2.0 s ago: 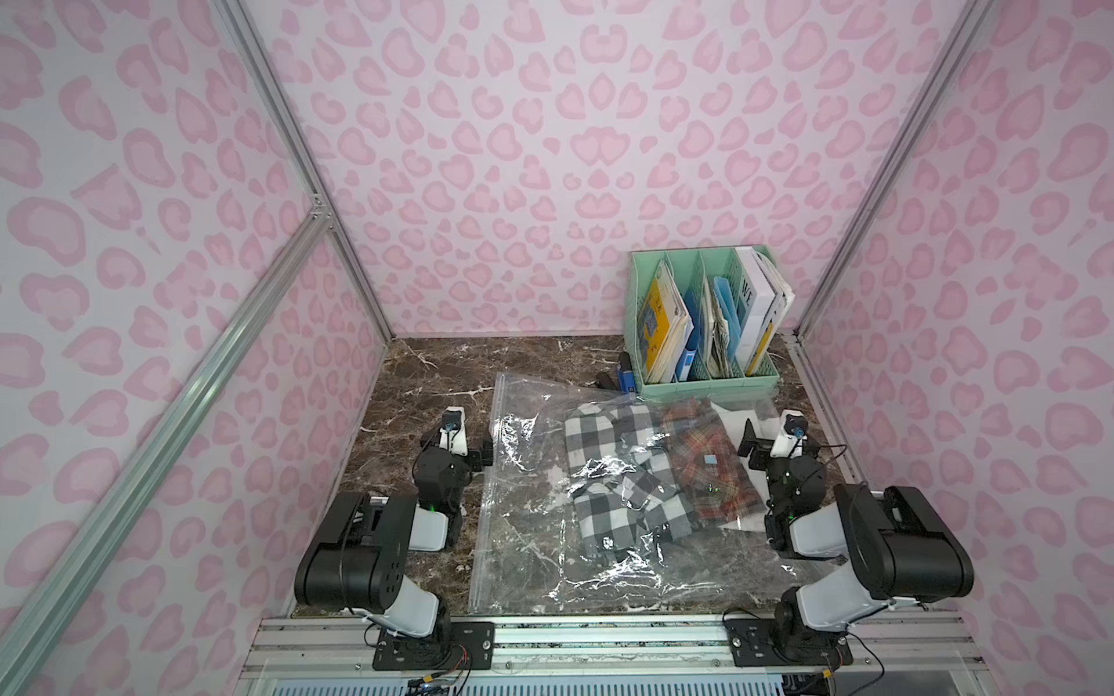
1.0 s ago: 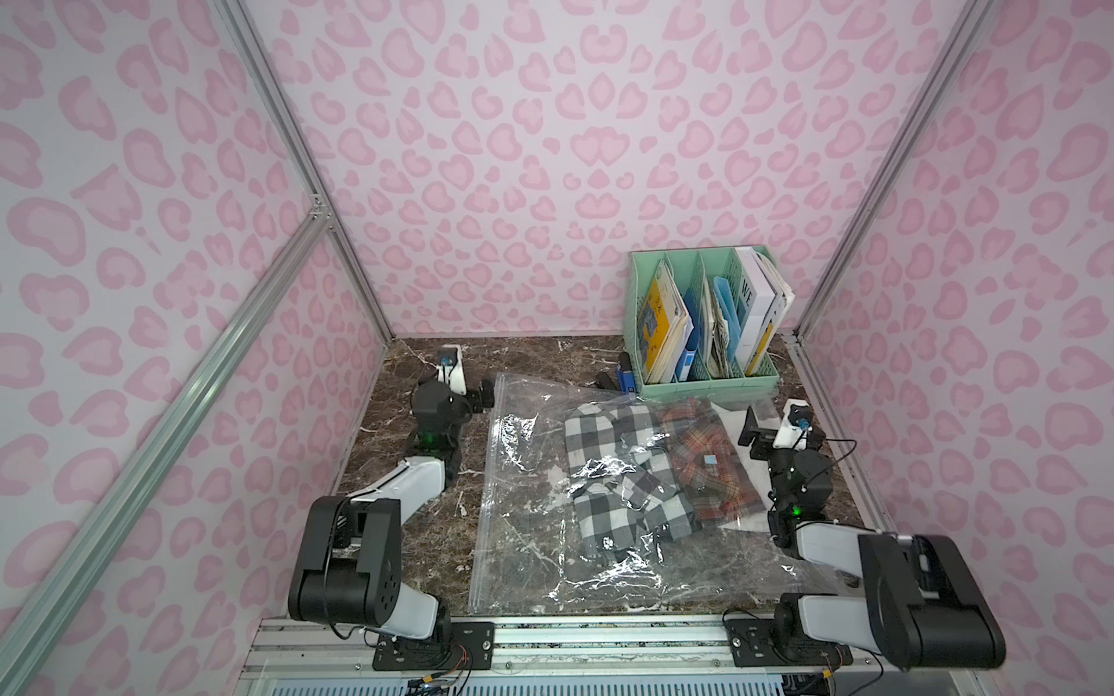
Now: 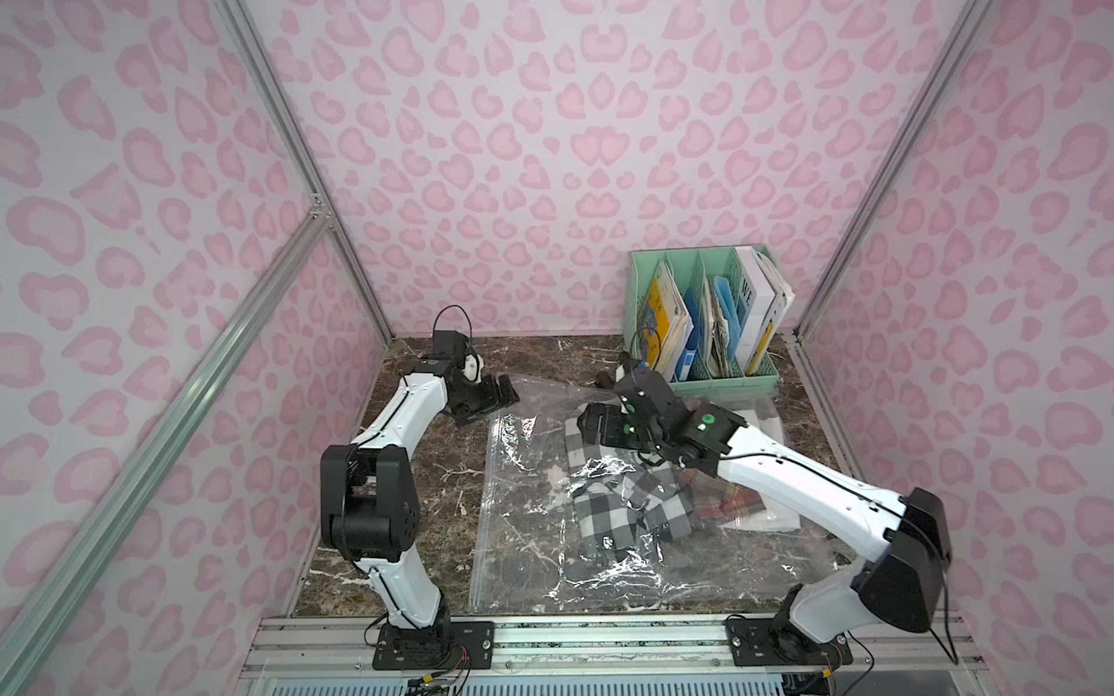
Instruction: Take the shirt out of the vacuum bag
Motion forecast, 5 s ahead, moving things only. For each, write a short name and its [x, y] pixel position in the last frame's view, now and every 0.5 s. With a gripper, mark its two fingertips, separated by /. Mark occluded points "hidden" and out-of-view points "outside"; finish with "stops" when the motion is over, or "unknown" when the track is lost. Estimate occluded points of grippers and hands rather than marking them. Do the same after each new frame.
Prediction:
left gripper: [508, 376]/[519, 400] [508, 419]/[517, 444] [497, 414]/[502, 435] [485, 431]/[489, 449] [482, 444]/[485, 463] [486, 450]/[490, 469] [494, 451]/[499, 471] [506, 452]/[511, 472] [520, 458]/[525, 474] [531, 467]/[536, 479] [531, 469]/[535, 482]
right gripper: [583, 409]/[581, 438] [560, 414]/[557, 444] [588, 443]/[583, 470] [624, 448]/[618, 470] [640, 448]/[634, 471] [642, 452]/[635, 474] [644, 450]/[637, 472] [577, 403]/[567, 424] [510, 390]/[503, 414] [503, 407]/[501, 432] [506, 415]/[505, 440]

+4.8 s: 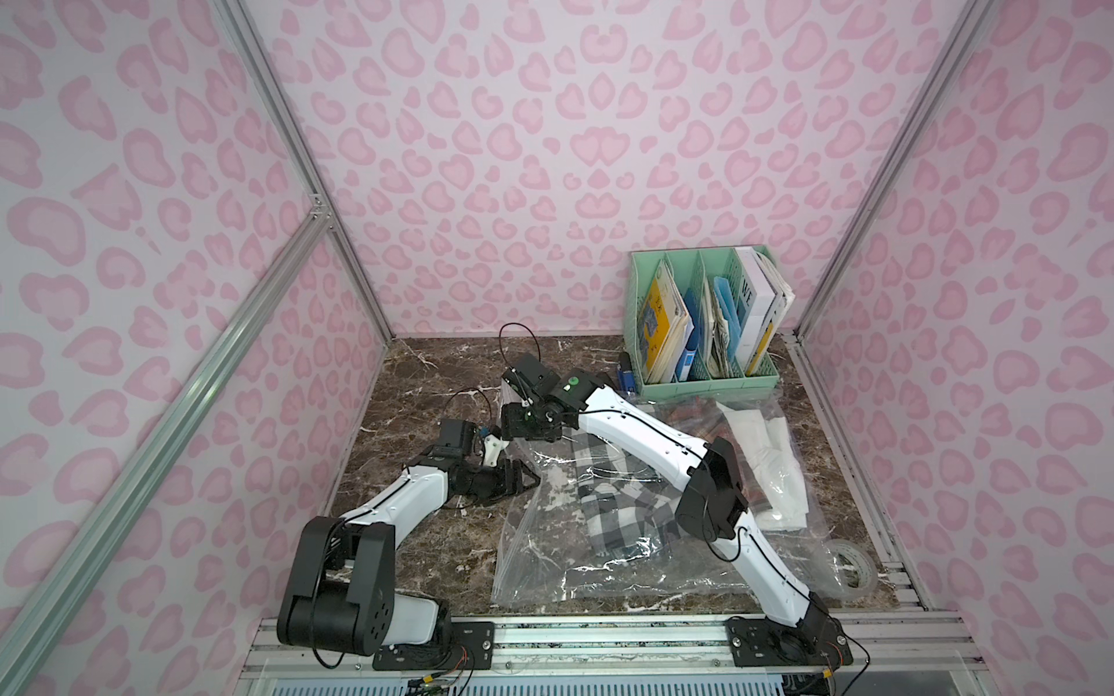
left gripper: [533, 470]/[538, 482] [528, 467]/[532, 482] [528, 468]/[533, 482] [517, 458]/[524, 470] [495, 454]/[502, 468] [473, 460]/[480, 476] [451, 466]/[458, 484] [461, 465]/[468, 482] [482, 449]/[488, 464] [498, 429]/[503, 443] [502, 445]/[507, 458]
right gripper: [505, 412]/[503, 437] [507, 420]/[507, 444] [521, 427]/[520, 454] [540, 446]/[537, 476] [532, 459]/[530, 488] [508, 462]/[509, 488] [484, 465]/[487, 489] [492, 473]/[498, 485] [506, 466]/[511, 472] stops

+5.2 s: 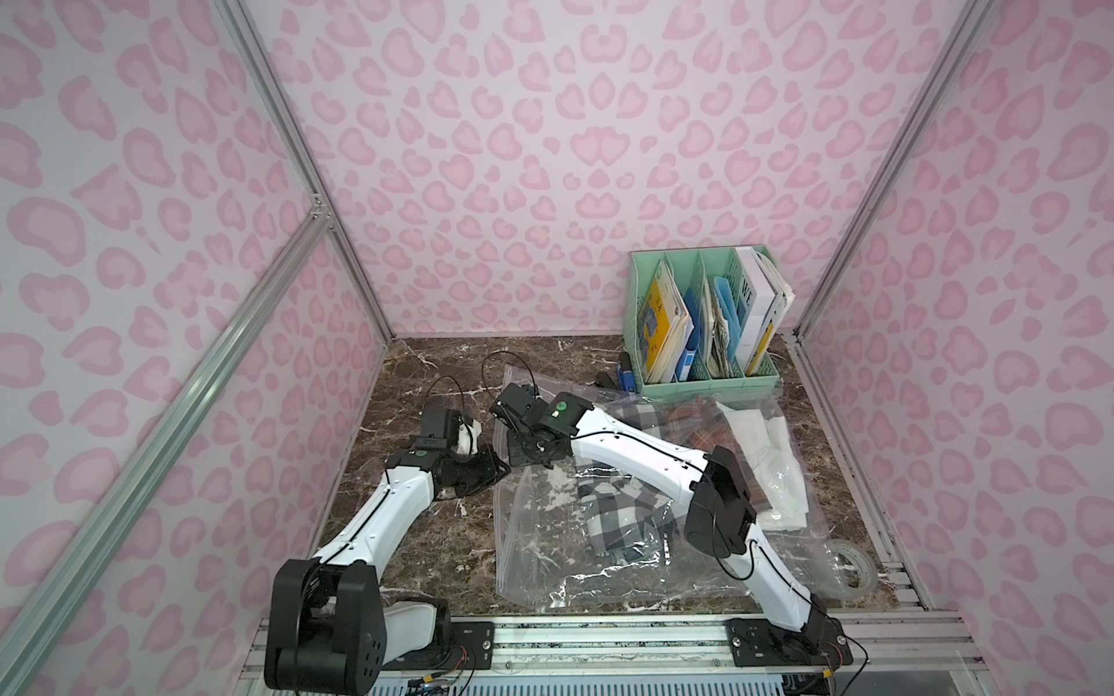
black and white checked shirt: [632, 480] [632, 480] [632, 480] [632, 480] [632, 480] [632, 480] [619, 483] [587, 482] [552, 478] [519, 474] [484, 472]
red plaid shirt: [708, 461] [708, 461] [708, 461] [708, 461] [708, 461] [708, 461] [700, 465] [685, 469] stops
left gripper: [503, 459]/[508, 472] [517, 456]/[522, 468] [531, 460]/[535, 473] [547, 461]/[551, 475] [567, 457]/[570, 471] [588, 456]/[590, 467] [571, 459]/[573, 466] [535, 457]/[535, 464] [504, 454]/[504, 461] [474, 453]/[474, 460] [440, 457]/[440, 464]
right gripper: [510, 459]/[515, 465] [510, 451]/[515, 456] [508, 442]/[512, 448] [507, 437]/[510, 444] [507, 437]/[510, 444] [505, 437]/[509, 444] [524, 442]/[528, 449] [550, 440]/[554, 448] [584, 433]/[584, 444] [621, 426]/[615, 441] [641, 420]/[634, 436]

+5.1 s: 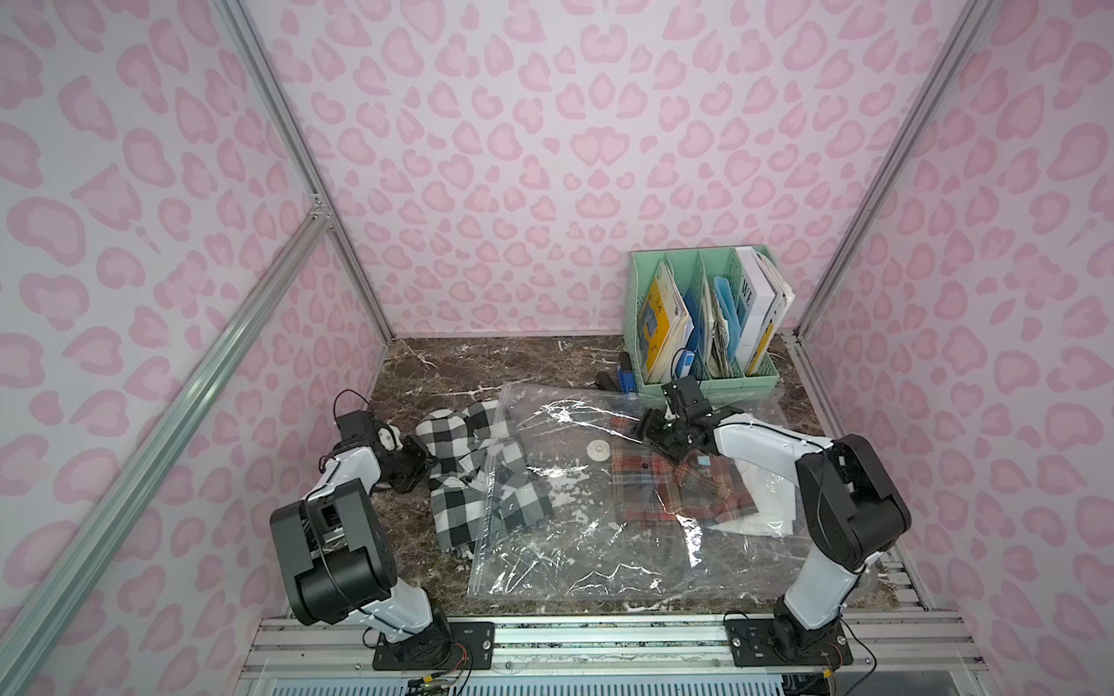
black and white checked shirt: [477, 472] [463, 468] [453, 463] [455, 464] [454, 465] [446, 452] [453, 409] [452, 414] [451, 419] [448, 418] [440, 410]
left gripper: [433, 458]/[433, 465] [417, 438]/[418, 448] [402, 405]/[407, 423] [459, 434]/[455, 451] [491, 470]/[480, 480] [482, 447]/[475, 454] [475, 386]/[470, 395] [478, 383]/[474, 397] [481, 380]/[477, 399] [485, 389]/[480, 405] [484, 411]/[474, 419]
right gripper: [644, 419]/[637, 435] [660, 421]/[655, 436] [667, 418]/[660, 433] [648, 405]/[640, 423] [639, 400]/[630, 419] [642, 409]/[634, 428] [648, 418]/[639, 437] [649, 423]/[641, 443] stops

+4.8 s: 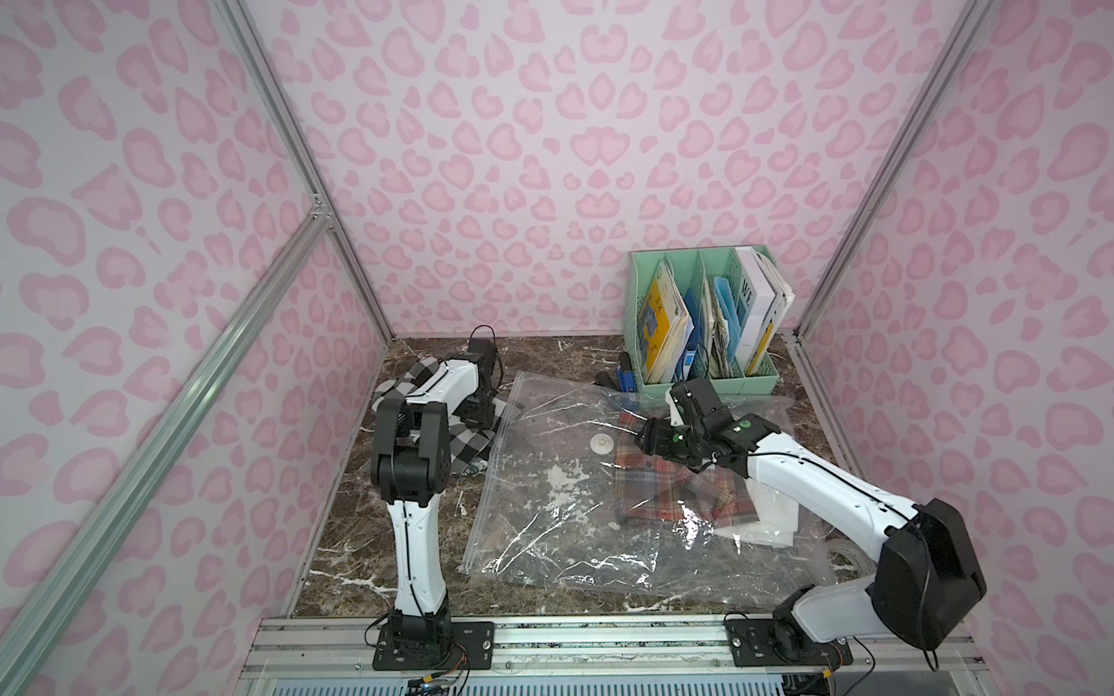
black and white checked shirt: [444, 414] [435, 404] [460, 378] stops
left gripper: [491, 418]/[480, 426] [473, 400]/[465, 407] [500, 367]/[493, 378] [484, 369]/[482, 390] [477, 449]/[463, 470] [501, 454]/[499, 472] [516, 460]/[520, 475] [518, 465]/[520, 479] [520, 464]/[523, 477] [500, 411]/[503, 427] [515, 439]/[513, 453]
right gripper: [644, 425]/[635, 445] [649, 430]/[641, 451] [648, 430]/[639, 451] [580, 425]/[569, 447] [533, 416]/[524, 440] [517, 414]/[513, 439] [509, 417]/[509, 443] [511, 429]/[514, 454] [515, 443]/[518, 457] [510, 443]/[513, 451] [510, 439]/[513, 446]

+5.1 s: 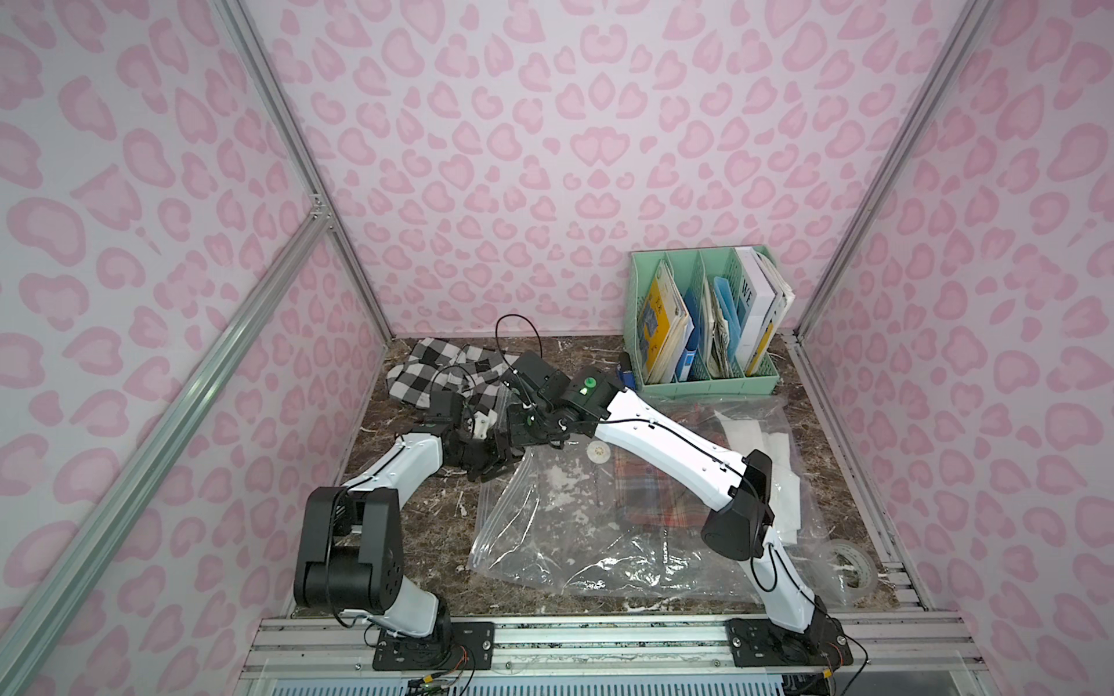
red plaid shirt: [677, 470] [672, 473] [670, 473] [674, 472] [669, 471] [629, 470] [610, 471] [607, 469] [607, 468] [601, 458] [560, 450]
white folded garment: [752, 478] [745, 478] [741, 478] [745, 479] [740, 481] [697, 484] [675, 487] [674, 487] [674, 486] [671, 474] [664, 469]
left gripper: [520, 449]/[517, 463] [541, 456]/[541, 470] [588, 466]/[588, 482] [625, 462]/[625, 476] [628, 454]/[628, 463] [569, 455]/[569, 462] [553, 448]/[551, 456] [544, 454]/[537, 471] [557, 443]/[550, 463] [551, 440]/[548, 451] [505, 433]/[503, 442]
right gripper: [510, 438]/[513, 445] [500, 437]/[503, 444] [491, 440]/[494, 447] [490, 432]/[493, 439] [499, 427]/[503, 434] [532, 431]/[536, 439] [557, 427]/[559, 443] [615, 409]/[611, 435] [681, 468]/[674, 483] [696, 471]/[689, 481] [695, 467]/[689, 478]

